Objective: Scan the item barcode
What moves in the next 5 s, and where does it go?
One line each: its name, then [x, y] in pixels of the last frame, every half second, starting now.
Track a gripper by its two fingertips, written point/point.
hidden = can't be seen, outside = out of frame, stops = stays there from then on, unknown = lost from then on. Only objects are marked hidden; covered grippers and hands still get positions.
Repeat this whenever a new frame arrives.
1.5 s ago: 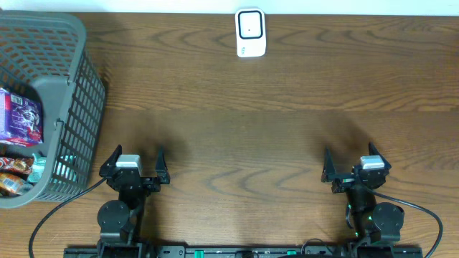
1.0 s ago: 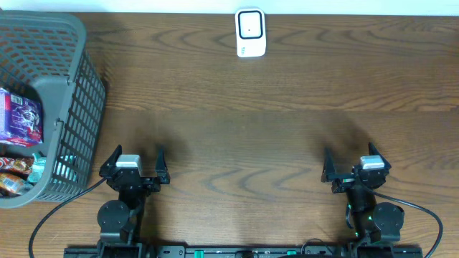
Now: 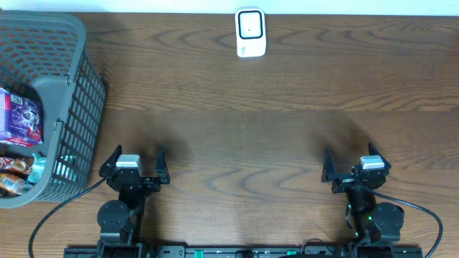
left gripper: [119, 145]/[161, 146] [122, 144]/[164, 146] [125, 144]/[167, 146] [138, 139]/[172, 147] [60, 122]/[102, 121] [35, 115]/[72, 116] [23, 111]/[52, 115] [11, 108]/[32, 115] outside outside outside

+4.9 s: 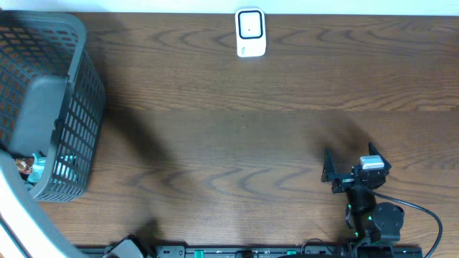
teal snack packet: [47, 169] [47, 169] [47, 169] [47, 169] [47, 169] [47, 169] [47, 169] [46, 149] [41, 87] [135, 71] [211, 104]
red-brown candy bar: [14, 165] [14, 165] [14, 165] [14, 165] [14, 165] [14, 165] hidden [26, 159] stops
left gripper: outside outside [251, 99]/[255, 109] [173, 80]/[184, 97] [44, 48]/[65, 76] [23, 109]/[40, 123] [34, 151]/[44, 163] [34, 137]/[42, 148] [30, 82]/[42, 92] [129, 64]/[136, 81] [215, 92]/[214, 108]

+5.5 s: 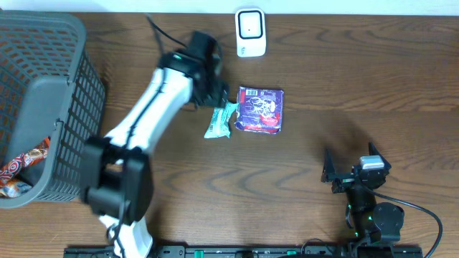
red-brown candy bar: [24, 161] [24, 161] [24, 161] [24, 161] hidden [41, 143] [87, 69] [150, 86] [194, 108] [194, 113] [194, 113]
left gripper: [224, 86]/[222, 106] [112, 62]/[115, 82] [35, 124]/[39, 138] [30, 141]/[38, 155] [32, 149]/[38, 156] [41, 131]/[47, 139] [90, 63]/[96, 73] [155, 83]/[157, 92] [199, 102]/[197, 114] [163, 96]/[164, 114] [56, 97]/[66, 107]

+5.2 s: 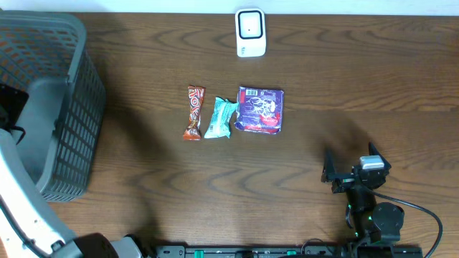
small orange and white pack: hidden hidden [9, 189] hidden hidden hidden hidden hidden hidden hidden [47, 82]
left gripper: [6, 97]/[20, 104] [4, 130]/[18, 136] [2, 162]/[20, 169] [2, 172]/[21, 179] [3, 175]/[22, 182] [5, 171]/[24, 180] [6, 169]/[25, 179] [7, 174]/[25, 185] [8, 175]/[24, 188] [7, 137]/[26, 150] [25, 95]/[48, 109]

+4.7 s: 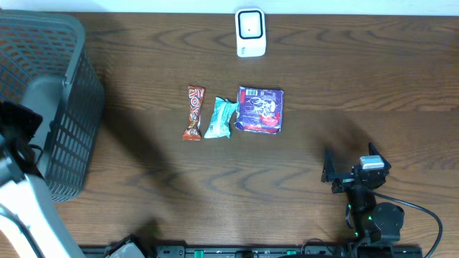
small orange and white pack: hidden [47, 82] [129, 94] [170, 121] [182, 157] [186, 167] stops
left gripper: [7, 115]/[27, 128] [37, 82]/[62, 96] [123, 85]/[134, 108] [166, 89]/[170, 116] [181, 93]/[181, 121] [115, 85]/[123, 113] [142, 108]/[148, 127] [170, 132]/[172, 141] [183, 145]/[184, 151] [186, 153]/[187, 158] [187, 154]/[188, 159]
right gripper: [327, 148]/[371, 143] [327, 148]/[371, 143] [327, 148]/[371, 143] [327, 148]/[371, 143] [327, 148]/[371, 143] [327, 148]/[371, 143] [327, 148]/[371, 142] [328, 147]/[372, 141] [326, 143]/[372, 130] [323, 137]/[373, 111] [300, 129]/[332, 109]

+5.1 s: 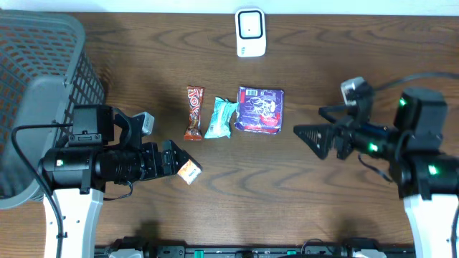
purple and red square packet: [260, 110] [260, 110] [260, 110] [261, 111] [278, 103] [318, 92] [306, 100] [284, 105] [263, 110] stops
right gripper: [294, 129]/[320, 110] [280, 105]/[288, 99] [270, 106]/[279, 101] [270, 110]/[276, 106] [283, 107]/[288, 104] [308, 97]/[314, 94] [299, 98]/[304, 91] [291, 88]/[293, 76] [283, 77]/[283, 60] [268, 102]/[277, 97] [268, 115]/[273, 111]

